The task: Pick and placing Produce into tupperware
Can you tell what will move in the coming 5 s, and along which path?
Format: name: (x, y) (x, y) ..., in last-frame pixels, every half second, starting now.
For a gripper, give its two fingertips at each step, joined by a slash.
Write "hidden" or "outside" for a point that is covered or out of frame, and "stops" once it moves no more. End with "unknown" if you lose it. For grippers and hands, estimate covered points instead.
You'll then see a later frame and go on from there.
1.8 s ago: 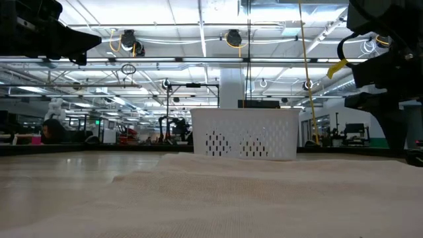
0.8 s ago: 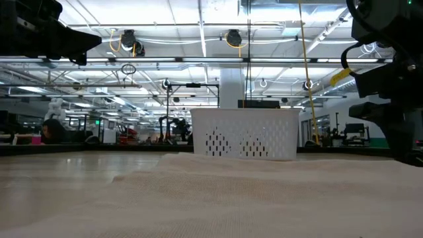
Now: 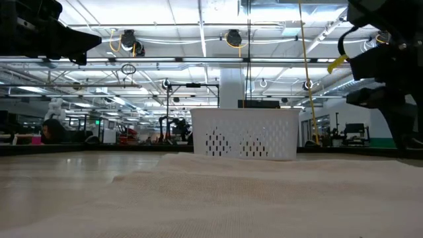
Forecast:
dark vegetable: (414, 141) (398, 90) (387, 73) (377, 57) (371, 47) (370, 52) (367, 55) (351, 69) (318, 83) (275, 82) (249, 87)
robot's right gripper: (416, 143)/(400, 143) (397, 94)/(382, 98) (380, 60)/(367, 66) (374, 57)/(362, 62) (371, 51)/(359, 57) (371, 58)/(360, 64) (371, 58)/(360, 64) (352, 69)/(343, 73) (324, 90)/(318, 93) (272, 75)/(269, 78) (253, 93)/(250, 94)

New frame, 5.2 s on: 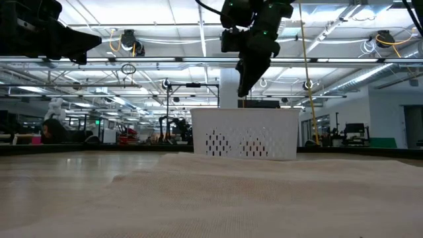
robot's right gripper: (245, 92)/(244, 93) (240, 95)/(239, 97) (244, 112)/(240, 113) (233, 117)/(227, 117) (240, 128)/(234, 127) (237, 127)/(232, 126) (237, 132)/(232, 132) (241, 146)/(236, 145) (241, 148)/(236, 148) (240, 148)/(233, 147) (240, 145)/(233, 144)

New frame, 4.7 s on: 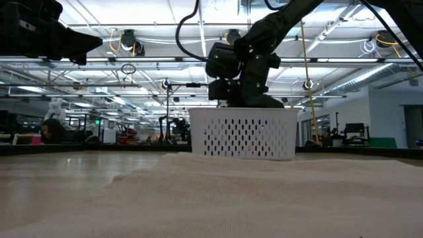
robot's right gripper: (240, 149)/(233, 148) (239, 141)/(232, 140) (235, 125)/(228, 123) (225, 104)/(224, 103) (241, 108)/(241, 108) (260, 115)/(260, 115) (263, 117)/(263, 117) (270, 118)/(270, 118) (270, 118)/(270, 118) (251, 92)/(251, 92) (253, 35)/(253, 35)

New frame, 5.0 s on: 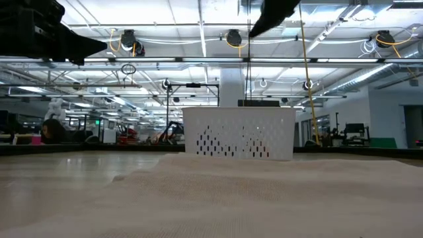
robot's right gripper: (253, 35)/(253, 35) (279, 7)/(279, 7) (302, 15)/(302, 15) (308, 26)/(308, 26) (320, 34)/(320, 34) (328, 37)/(328, 37) (329, 51)/(329, 51) (329, 54)/(329, 54) (329, 62)/(329, 62) (329, 70)/(329, 70) (329, 69)/(329, 69)

